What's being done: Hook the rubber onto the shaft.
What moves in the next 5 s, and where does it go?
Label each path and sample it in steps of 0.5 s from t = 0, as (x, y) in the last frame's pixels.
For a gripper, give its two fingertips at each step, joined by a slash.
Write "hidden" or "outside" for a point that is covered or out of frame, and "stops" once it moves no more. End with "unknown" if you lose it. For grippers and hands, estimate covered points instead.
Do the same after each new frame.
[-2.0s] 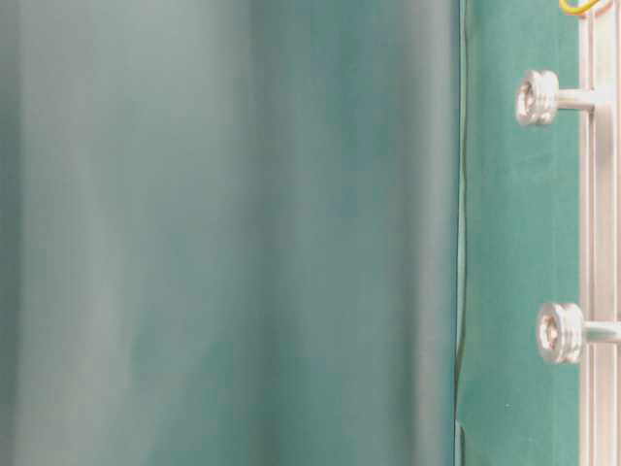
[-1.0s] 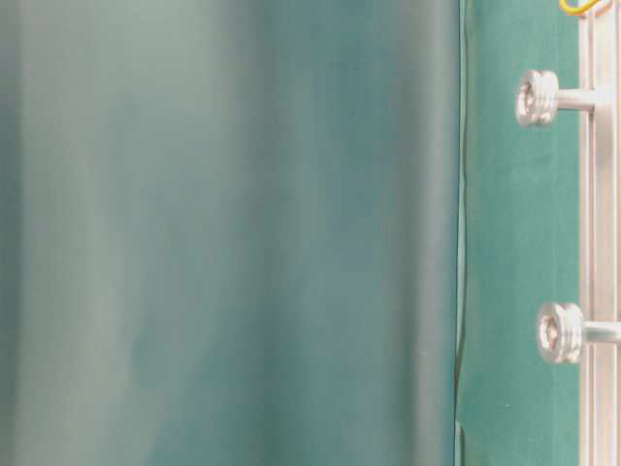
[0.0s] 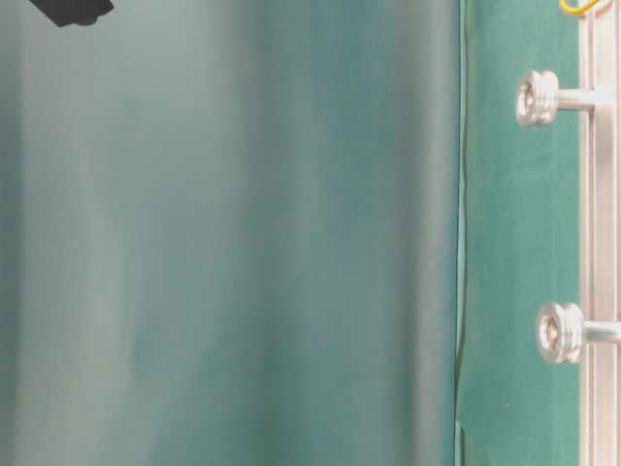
orange rubber band: (579, 6) (579, 6) (579, 6) (579, 6) (579, 6) (579, 6) (580, 6) (583, 6) (581, 6) (556, 10) (472, 24)

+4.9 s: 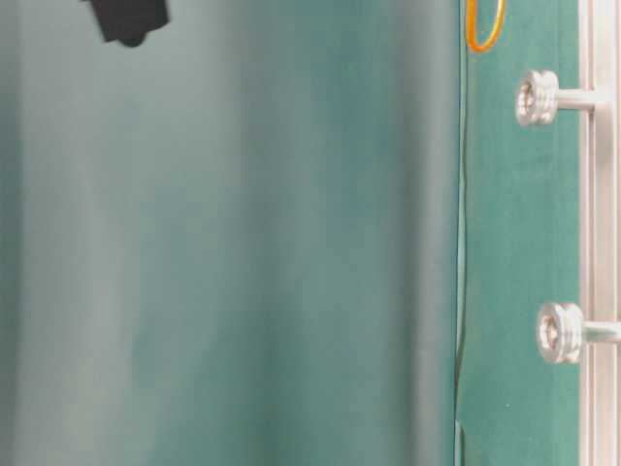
orange rubber band: (484, 21) (431, 31) (428, 33) (425, 41) (414, 54) (411, 64) (409, 73) (409, 73) (420, 74) (476, 76) (501, 89)
black robot gripper: outside outside outside outside outside outside (396, 37)/(393, 50) (396, 37)/(393, 51) (409, 38)/(406, 51) (473, 38)/(469, 51) (501, 54)/(497, 68)

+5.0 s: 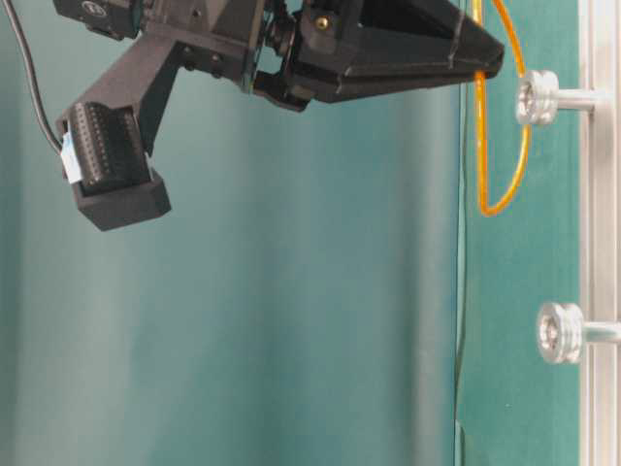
orange rubber band: (502, 89) (499, 89) (501, 90) (503, 91) (511, 87) (517, 73) (527, 60) (531, 56) (529, 58) (526, 60) (526, 64)
black robot gripper: (502, 54)/(498, 68) (503, 54)/(499, 68) (505, 51)/(501, 65) (507, 48)/(503, 62) (515, 39)/(511, 53) (538, 12)/(534, 24) (555, 0)/(551, 5) (562, 1)/(559, 0) (562, 5)/(559, 1) (561, 9)/(559, 2) (564, 18)/(561, 8)

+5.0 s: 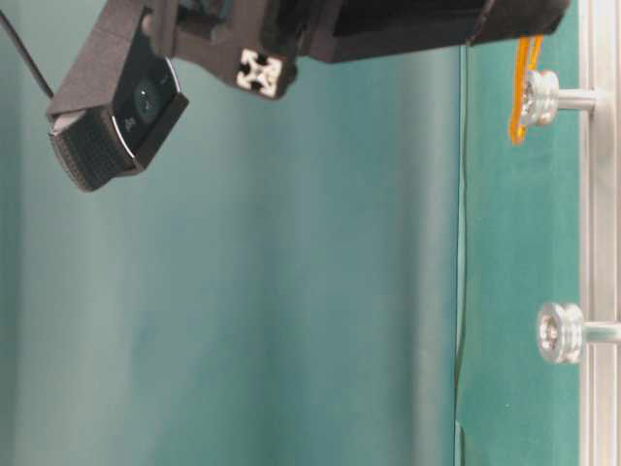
orange rubber band: (526, 64) (520, 77) (512, 121) (513, 163) (519, 185) (523, 198) (527, 212) (535, 219) (546, 221) (547, 221) (562, 219)
black robot gripper: (564, 18)/(561, 8) (540, 95)/(538, 83) (516, 189)/(516, 177) (513, 276)/(513, 264) (522, 320)/(522, 308) (531, 344)/(531, 333) (541, 373)/(541, 362) (558, 390)/(557, 379) (580, 397)/(579, 386) (582, 397)/(581, 386) (615, 379)/(612, 368)

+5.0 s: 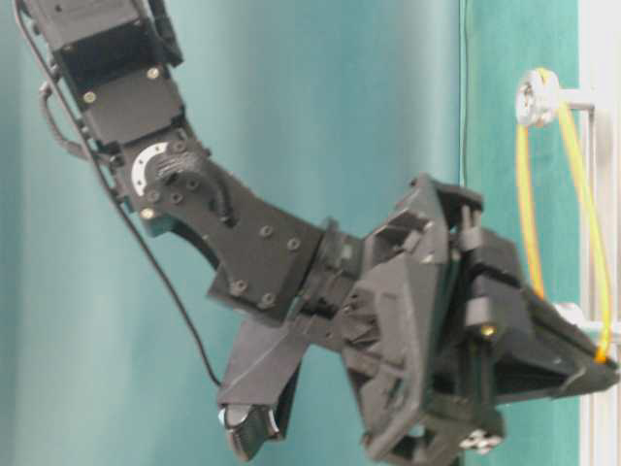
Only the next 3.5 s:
black robot gripper: (616, 379)/(613, 368) (619, 302)/(617, 291) (605, 234)/(601, 223) (602, 219)/(598, 209) (616, 254)/(579, 181) (618, 252)/(577, 183) (504, 223)/(486, 160) (389, 192)/(394, 136)

